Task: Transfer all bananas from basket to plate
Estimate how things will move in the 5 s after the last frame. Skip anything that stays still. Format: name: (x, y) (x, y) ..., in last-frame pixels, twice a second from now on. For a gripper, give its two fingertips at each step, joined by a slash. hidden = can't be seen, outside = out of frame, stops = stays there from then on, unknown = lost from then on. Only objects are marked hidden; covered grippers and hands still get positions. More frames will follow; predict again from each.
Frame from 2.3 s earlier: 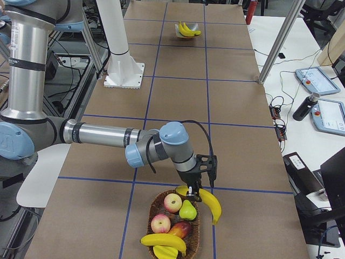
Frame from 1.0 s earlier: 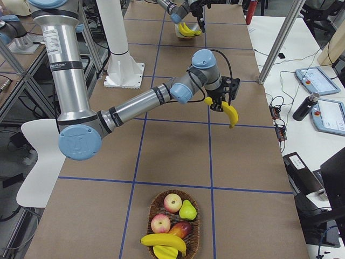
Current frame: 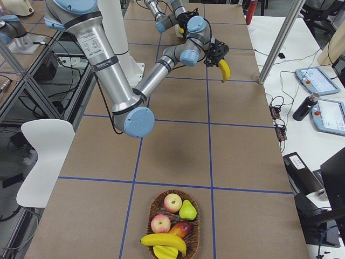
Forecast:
curved yellow banana: (223, 68) (215, 65) (205, 61) (200, 57) (199, 54) (198, 53) (198, 52) (198, 52) hidden hidden hidden
robot's left gripper: (191, 45)/(193, 36) (187, 49)/(190, 40) (188, 48)/(191, 39) (189, 48)/(192, 38) (190, 47)/(192, 38) (190, 47)/(192, 39) (190, 47)/(192, 40) (191, 46)/(192, 41) (191, 46)/(192, 42) (188, 43)/(188, 40) (191, 33)/(189, 32)
robot's right gripper: (223, 61)/(218, 67) (216, 58)/(210, 63) (205, 56)/(200, 61) (200, 51)/(195, 57) (199, 47)/(194, 52) (198, 46)/(193, 52) (198, 46)/(193, 51) (198, 46)/(193, 51) (201, 38)/(193, 51) (209, 45)/(201, 58) (214, 65)/(207, 78)

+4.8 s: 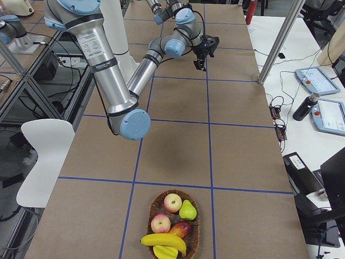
curved yellow banana: hidden hidden (202, 13) (198, 15) (194, 18) (191, 22) (188, 27) stops
robot's left gripper: (188, 38)/(187, 36) (197, 23)/(195, 22) (200, 11)/(197, 12) (196, 10)/(192, 11) (192, 15)/(188, 17) (192, 16)/(187, 18) (197, 16)/(188, 19) (206, 16)/(198, 18) stops
robot's right gripper: (212, 58)/(205, 70) (215, 81)/(210, 94) (211, 105)/(209, 119) (206, 128)/(209, 144) (203, 141)/(207, 159) (202, 142)/(207, 161) (201, 142)/(206, 161) (188, 162)/(191, 183) (177, 201)/(179, 223) (178, 225)/(177, 248) (177, 225)/(173, 247)

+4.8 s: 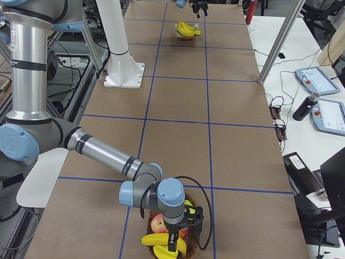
long yellow banana: (165, 241) (165, 242) (166, 243) (170, 242) (180, 229) (193, 200) (206, 171) (209, 138) (212, 105) (215, 72) (207, 61)
robot's left gripper: (207, 17)/(200, 19) (207, 17)/(199, 19) (207, 17)/(199, 19) (207, 17)/(199, 19) (207, 18)/(200, 20) (208, 20)/(203, 20) (207, 24)/(204, 20) (200, 36)/(198, 31) (192, 47)/(190, 41) (190, 50)/(187, 43) (187, 51)/(184, 44)
robot's right gripper: (177, 225)/(175, 247) (172, 230)/(168, 251) (166, 237)/(162, 255) (171, 237)/(169, 247) (178, 239)/(178, 249) (196, 212)/(197, 222) (206, 167)/(205, 176) (215, 133)/(213, 140) (220, 97)/(217, 104) (214, 67)/(212, 73) (205, 55)/(202, 61)

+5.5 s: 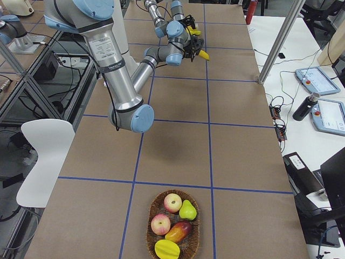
long yellow banana: (198, 53) (196, 51) (195, 48) (196, 45) (194, 40) (190, 31) (187, 25) stops
robot's left gripper: (186, 52)/(183, 45) (185, 52)/(183, 47) (185, 51)/(184, 49) (186, 50)/(185, 47) (189, 42)/(186, 41) (185, 31)/(182, 31) (182, 25)/(179, 26) (183, 25)/(179, 27) (186, 24)/(179, 27) (187, 23)/(178, 27) (197, 12)/(190, 16)
robot's right gripper: (196, 49)/(194, 55) (194, 48)/(192, 54) (195, 45)/(192, 54) (201, 47)/(197, 62) (207, 79)/(204, 93) (210, 115)/(211, 129) (211, 142)/(215, 157) (210, 155)/(215, 172) (209, 158)/(215, 176) (209, 159)/(214, 177) (202, 170)/(205, 189)

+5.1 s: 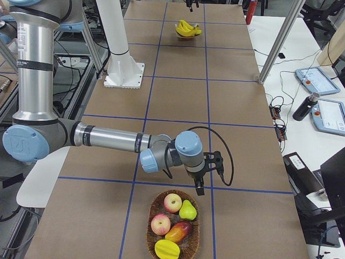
robot's left gripper: (198, 9)/(193, 13) outside outside outside outside outside stops
robot's right gripper: (199, 172)/(202, 191) (187, 183)/(189, 203) (179, 191)/(180, 212) (171, 196)/(170, 217) (170, 197)/(168, 218) (174, 189)/(172, 209) (172, 182)/(169, 203) (170, 183)/(166, 203) (169, 186)/(164, 206) (169, 185)/(165, 206) (169, 183)/(165, 203)

